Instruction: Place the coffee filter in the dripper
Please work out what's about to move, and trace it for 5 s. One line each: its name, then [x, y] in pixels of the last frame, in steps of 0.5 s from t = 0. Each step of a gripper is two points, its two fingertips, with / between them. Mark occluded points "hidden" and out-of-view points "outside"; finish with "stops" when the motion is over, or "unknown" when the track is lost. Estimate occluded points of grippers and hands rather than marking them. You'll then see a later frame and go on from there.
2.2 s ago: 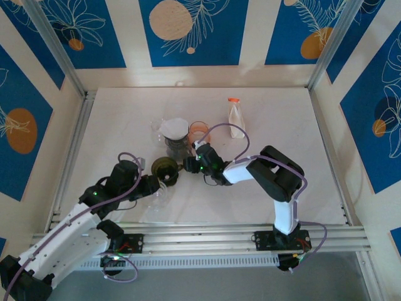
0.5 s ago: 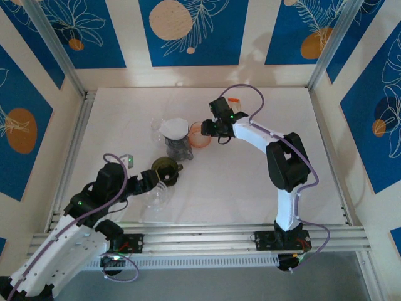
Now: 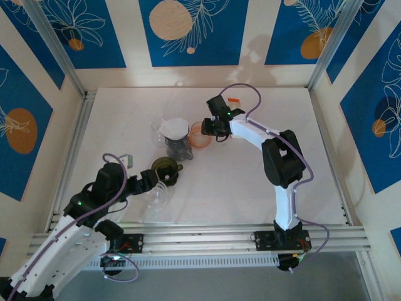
orange translucent mug: [199, 135] [206, 137] [213, 150] [210, 179] [202, 187] stops
clear plastic dripper: [156, 195] [156, 195] [156, 195] [156, 195] [156, 195] [155, 195] [154, 195] [163, 191] [175, 185] [188, 180] [198, 176]
robot's left gripper: [137, 179]/[155, 174] [136, 180]/[155, 175] [136, 180]/[154, 174] [135, 179]/[154, 174] [136, 179]/[155, 174] [123, 171]/[144, 166] [109, 173]/[130, 166] [110, 174]/[131, 168] [110, 174]/[131, 168] [121, 175]/[141, 169] [122, 175]/[142, 169]
robot's right gripper: [206, 130]/[214, 131] [213, 128]/[215, 129] [222, 135]/[223, 136] [216, 167]/[217, 167] [206, 176]/[213, 174] [183, 176]/[193, 171] [164, 189]/[174, 184] [163, 193]/[165, 192] [167, 180]/[168, 180] [205, 174]/[206, 174] [212, 169]/[212, 169]

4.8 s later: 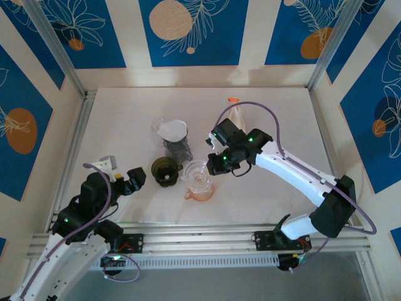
robot's left gripper: [121, 174]/[141, 169] [122, 175]/[142, 169] [122, 175]/[142, 169] [122, 175]/[142, 169] [129, 172]/[148, 168] stops
robot's right gripper: [211, 171]/[211, 171] [212, 171]/[213, 171] [212, 170]/[216, 170] [210, 170]/[220, 169] [229, 137]/[238, 137] [235, 119]/[240, 119] [233, 104]/[237, 104] [232, 105]/[236, 104] [234, 107]/[235, 107] [234, 103]/[234, 103] [231, 104]/[237, 103]

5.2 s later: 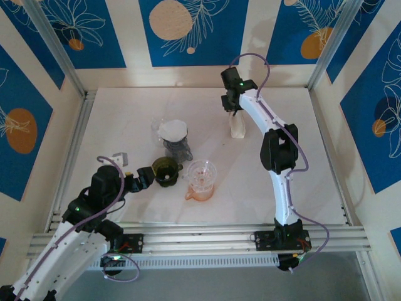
white paper coffee filter: [237, 120] [237, 120] [237, 120] [240, 118] [231, 136] [217, 170] [211, 174] [205, 172] stops
robot's left gripper: [131, 173]/[151, 169] [131, 173]/[151, 169] [131, 173]/[151, 169] [131, 173]/[151, 169] [131, 172]/[151, 168] [130, 173]/[150, 169] [133, 171]/[153, 168] [137, 171]/[156, 169] [144, 170]/[162, 168] [166, 167]/[178, 167] [181, 165]/[189, 166]
robot's right gripper: [231, 106]/[237, 105] [232, 106]/[237, 105] [235, 107]/[235, 107] [240, 101]/[240, 101] [235, 118]/[235, 118] [219, 154]/[219, 154] [201, 156]/[201, 156] [187, 161]/[188, 160] [195, 156]/[205, 150] [213, 166]/[218, 164] [215, 168]/[216, 167]

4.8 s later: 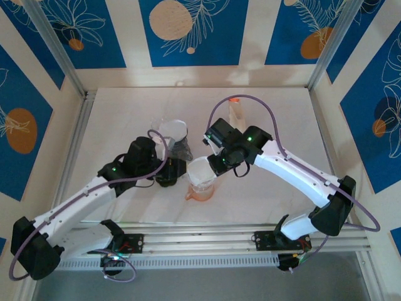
robot's right gripper: [215, 167]/[217, 166] [215, 169]/[216, 169] [210, 169]/[220, 164] [207, 169]/[219, 163] [212, 166]/[217, 164] [213, 168]/[213, 168] [214, 168]/[214, 167] [206, 165]/[217, 158] [202, 171]/[215, 164] [202, 176]/[214, 169] [202, 178]/[215, 171]

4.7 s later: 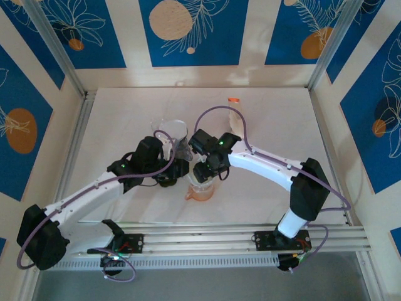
robot's left gripper: [182, 166]/[190, 167] [182, 166]/[192, 167] [183, 167]/[191, 167] [184, 167]/[191, 167] [184, 167]/[191, 167] [182, 167]/[191, 168] [175, 161]/[188, 162] [151, 170]/[162, 168] [158, 179]/[168, 179] [170, 199]/[179, 203] [180, 195]/[188, 200]
robot's right gripper: [202, 176]/[214, 169] [202, 178]/[215, 171] [202, 178]/[215, 171] [203, 172]/[216, 165] [214, 174]/[226, 169] [214, 169]/[228, 163] [218, 160]/[232, 155] [227, 167]/[241, 164] [236, 170]/[250, 169] [239, 168]/[253, 167] [242, 166]/[256, 166]

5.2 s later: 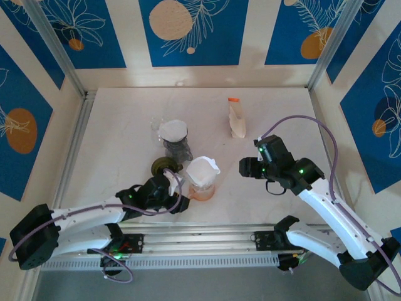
orange translucent mug: [202, 187] [207, 186] [208, 186] [209, 186] [210, 184] [212, 179] [215, 171] [216, 162] stops
clear plastic dripper: [202, 174] [207, 173] [210, 172] [211, 171] [213, 169] [216, 164] [219, 155] [221, 146] stops
white paper coffee filter: [203, 171] [209, 170] [212, 169] [213, 168] [215, 165] [218, 159] [221, 150] [222, 142] stops
robot's left gripper: [181, 196]/[189, 201] [189, 194]/[195, 197] [187, 196]/[195, 202] [193, 196]/[200, 202] [198, 191]/[204, 195] [202, 186]/[208, 189] [205, 177]/[211, 180] [204, 169]/[211, 171] [201, 170]/[209, 173] [173, 175]/[182, 178] [164, 178]/[175, 180]
robot's right gripper: [243, 165]/[257, 165] [245, 164]/[259, 165] [247, 166]/[261, 167] [247, 167]/[261, 167] [248, 168]/[261, 168] [247, 169]/[261, 169] [249, 172]/[262, 173] [250, 171]/[257, 172] [248, 164]/[251, 164] [238, 159]/[239, 159] [231, 159]/[232, 159]

